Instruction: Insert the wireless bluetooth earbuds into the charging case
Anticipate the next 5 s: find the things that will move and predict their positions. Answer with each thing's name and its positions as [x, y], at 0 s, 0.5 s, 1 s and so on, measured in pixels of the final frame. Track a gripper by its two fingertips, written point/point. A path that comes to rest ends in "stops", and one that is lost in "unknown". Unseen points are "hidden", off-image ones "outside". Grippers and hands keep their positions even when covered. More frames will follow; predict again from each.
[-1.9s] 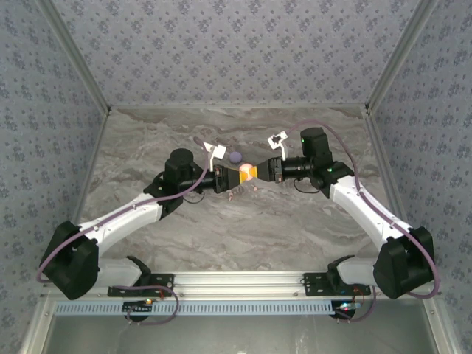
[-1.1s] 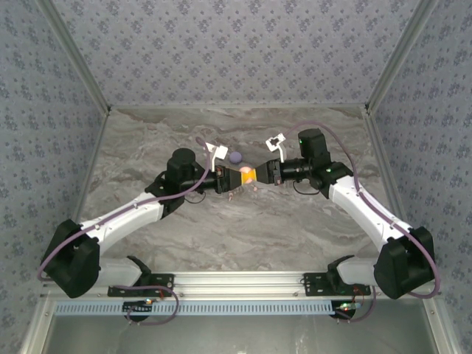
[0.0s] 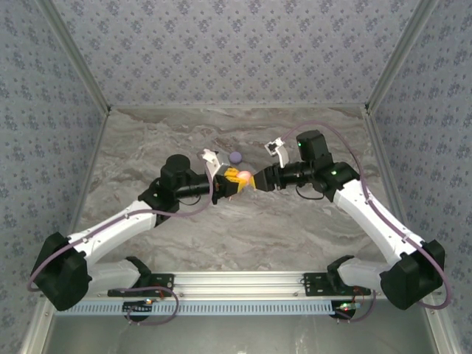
robot's left gripper: [242, 176]/[244, 180] [243, 180]/[245, 185] [243, 183]/[245, 187] [244, 187]/[245, 192] [245, 188]/[246, 193] [245, 185]/[246, 190] stops

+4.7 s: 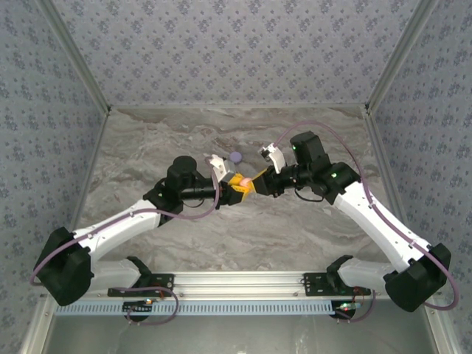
pink charging case: [247, 184] [249, 183] [250, 182] [239, 175] [228, 176] [224, 176] [222, 176] stops
robot's left gripper: [246, 182]/[249, 190] [248, 183]/[249, 188] [247, 184]/[249, 188] [238, 176]/[241, 179] [226, 179]/[229, 182] [221, 179]/[224, 181] [220, 180]/[223, 182] stops
robot's right gripper: [250, 185]/[253, 182] [250, 184]/[256, 178] [259, 172]/[270, 167] [264, 172]/[277, 170] [258, 175]/[262, 175] [252, 178]/[255, 177] [250, 181]/[253, 180] [247, 187]/[249, 186] [247, 192]/[249, 191] [247, 186]/[255, 182] [249, 190]/[258, 186]

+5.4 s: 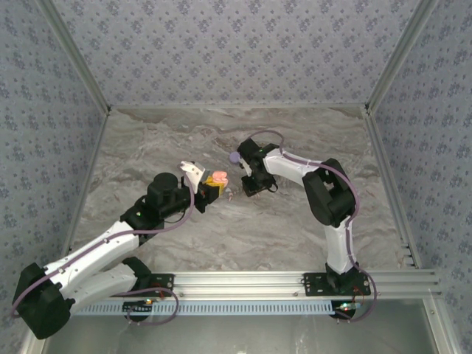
pink charging case: [220, 178] [220, 178] [220, 178] [220, 181] [223, 186] [224, 185] [227, 182] [228, 178] [231, 175] stops
pink earbud: [257, 194] [257, 194] [257, 194] [257, 194] hidden hidden hidden hidden hidden [236, 169] [235, 169]
robot's left gripper: [218, 182]/[221, 184] [218, 182]/[221, 184] [218, 182]/[221, 184] [218, 183]/[221, 186] [221, 189]/[224, 191] [223, 188]/[226, 190] [225, 184]/[228, 186] [227, 181]/[230, 184] [232, 174]/[235, 176] stops
robot's right gripper: [251, 193]/[259, 189] [252, 192]/[259, 189] [254, 191]/[259, 189] [255, 190]/[259, 189] [260, 187]/[264, 186] [256, 178]/[260, 178] [250, 164]/[253, 164] [240, 163]/[244, 162] [235, 164]/[239, 163] stops

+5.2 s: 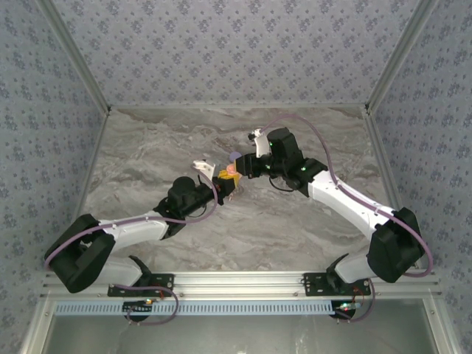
pink charging case: [233, 172] [233, 172] [233, 172] [233, 172] [232, 171] [230, 171] [218, 172] [208, 175] [205, 179] stops
pink earbud: [235, 169] [235, 169] [235, 169] [234, 170] [233, 170] [232, 170] [220, 172] [210, 175] [207, 179] stops
robot's left gripper: [233, 174]/[236, 176] [233, 174]/[236, 176] [233, 174]/[236, 176] [234, 173]/[237, 175] [233, 172]/[236, 174] [231, 173]/[234, 175] [218, 175]/[221, 177] [205, 179]/[209, 181] [203, 182]/[207, 184] stops
robot's right gripper: [234, 164]/[238, 163] [234, 164]/[238, 163] [234, 164]/[238, 163] [234, 164]/[238, 163] [232, 165]/[239, 163] [234, 167]/[244, 165] [247, 171]/[258, 169] [237, 186]/[248, 184] [228, 189]/[238, 187] [227, 193]/[237, 191] [231, 196]/[238, 194]

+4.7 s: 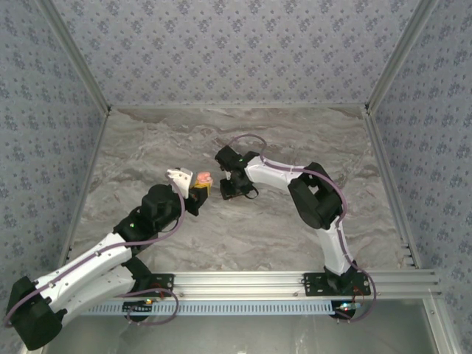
pink charging case: [204, 179] [205, 180] [205, 180] [207, 180] [208, 180] [209, 180] [209, 180] [209, 180] [210, 181] [213, 182] [216, 183]
pink earbud: [206, 179] [207, 180] [208, 180] [209, 180] [210, 180] [211, 180] [211, 180] [211, 180] [213, 181] [215, 182] [218, 183]
pink earbud: [230, 196] hidden hidden [254, 197] stops
robot's right gripper: [227, 196]/[236, 193] [234, 195]/[240, 194] [247, 195]/[250, 194] [251, 197]/[260, 194] [248, 192]/[258, 191] [248, 189]/[258, 189] [250, 192]/[258, 191] stops

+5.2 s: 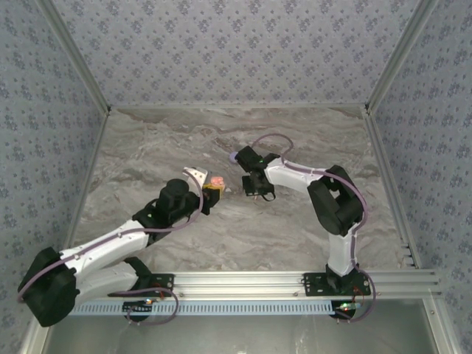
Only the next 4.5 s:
pink charging case: [217, 183] [222, 188] [226, 190] [230, 188] [232, 188] stops
pink earbud: [219, 183] [224, 188] [229, 190] [232, 188] [235, 188] hidden hidden hidden hidden hidden
robot's left gripper: [215, 186]/[219, 188] [221, 191]/[225, 193] [224, 193]/[228, 195] [229, 191]/[232, 193] [231, 190]/[234, 192] [234, 189]/[237, 191] [235, 187]/[238, 188] stops
robot's right gripper: [253, 191]/[258, 191] [253, 180]/[257, 180] [250, 175]/[254, 175] [239, 173]/[243, 172] [234, 174]/[238, 173] [233, 174]/[237, 173] [233, 174]/[237, 173] [233, 174]/[237, 173] [232, 176]/[236, 174] [229, 175]/[235, 173]

